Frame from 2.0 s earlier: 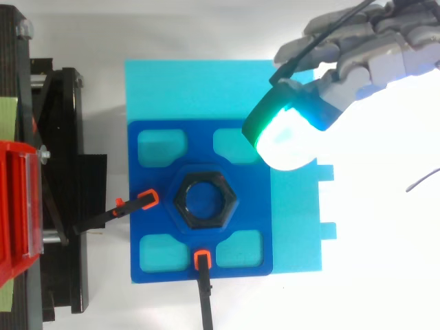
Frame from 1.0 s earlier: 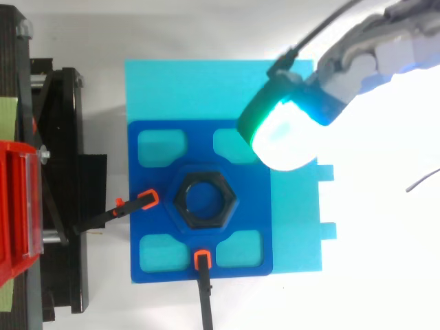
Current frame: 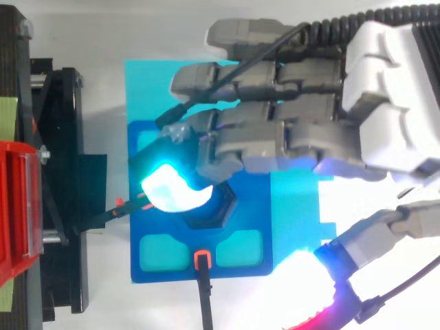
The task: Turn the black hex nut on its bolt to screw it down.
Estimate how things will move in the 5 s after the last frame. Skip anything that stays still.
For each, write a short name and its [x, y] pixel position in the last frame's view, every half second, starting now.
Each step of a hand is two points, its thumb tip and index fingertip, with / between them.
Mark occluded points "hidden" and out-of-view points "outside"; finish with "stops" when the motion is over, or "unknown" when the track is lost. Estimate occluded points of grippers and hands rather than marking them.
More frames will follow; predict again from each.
five-fingered robot hand: [292, 285]/[170, 192] [246, 293]/[155, 219] [211, 300]/[144, 247] [213, 329]/[153, 300] [213, 329]/[147, 304] [215, 329]/[146, 288] [218, 322]/[149, 257] [216, 308]/[151, 240] [221, 294]/[158, 219] [230, 271]/[163, 202] [234, 253]/[164, 186]

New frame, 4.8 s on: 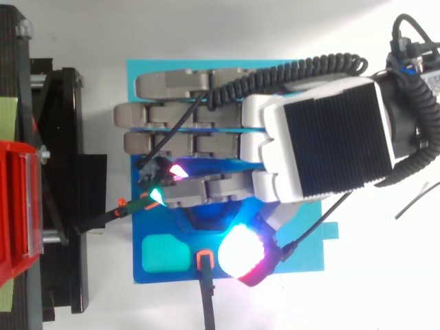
five-fingered robot hand: [237, 252]/[167, 186] [229, 254]/[160, 187] [220, 257]/[152, 188] [213, 286]/[150, 217] [213, 308]/[155, 240] [216, 299]/[157, 233] [219, 280]/[158, 214] [221, 252]/[161, 185] [218, 251]/[158, 180] [215, 287]/[152, 216] [215, 314]/[154, 248]

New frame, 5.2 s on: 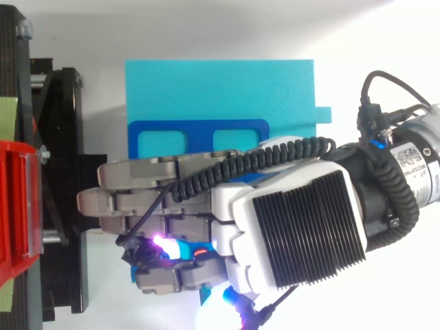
five-fingered robot hand: [215, 319]/[155, 254] [217, 307]/[158, 241] [220, 278]/[159, 211] [226, 248]/[161, 183] [227, 247]/[162, 181] [219, 277]/[154, 215] [211, 307]/[146, 249] [210, 307]/[147, 248] [210, 299]/[150, 238] [213, 285]/[153, 223] [217, 266]/[155, 205]

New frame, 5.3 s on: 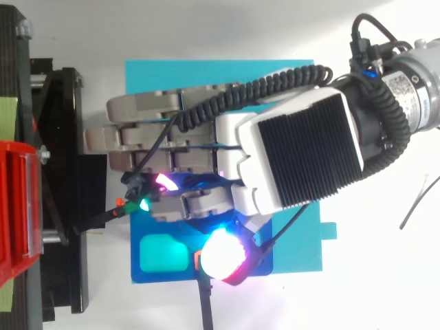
five-fingered robot hand: [220, 255]/[157, 194] [232, 226]/[168, 166] [220, 279]/[141, 218] [219, 313]/[143, 253] [225, 313]/[160, 252] [228, 291]/[163, 229] [233, 263]/[165, 204] [242, 244]/[172, 185] [241, 276]/[169, 213] [237, 304]/[165, 243] [235, 307]/[163, 249]

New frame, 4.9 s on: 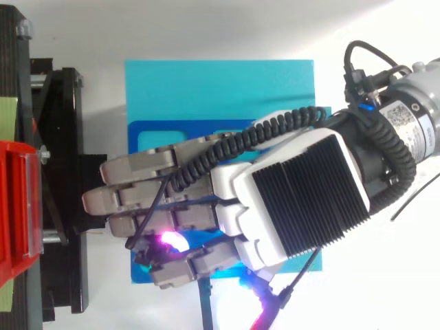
five-fingered robot hand: [236, 309]/[164, 251] [231, 296]/[163, 242] [234, 277]/[164, 225] [237, 257]/[164, 207] [240, 239]/[166, 190] [243, 237]/[169, 181] [232, 270]/[155, 208] [223, 312]/[157, 254] [223, 313]/[160, 256] [232, 290]/[167, 235] [239, 263]/[169, 213]

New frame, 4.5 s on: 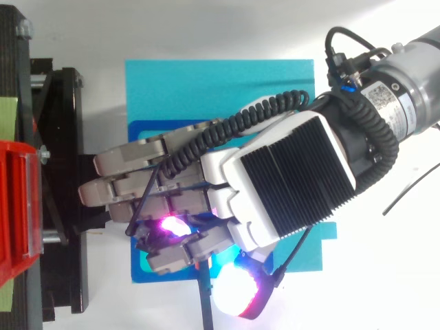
five-fingered robot hand: [232, 290]/[167, 235] [239, 263]/[169, 213] [246, 235]/[170, 190] [241, 267]/[158, 218] [236, 299]/[146, 246] [236, 298]/[154, 247] [235, 296]/[161, 247] [234, 291]/[165, 243] [233, 280]/[164, 232] [232, 268]/[163, 222] [232, 261]/[162, 215]

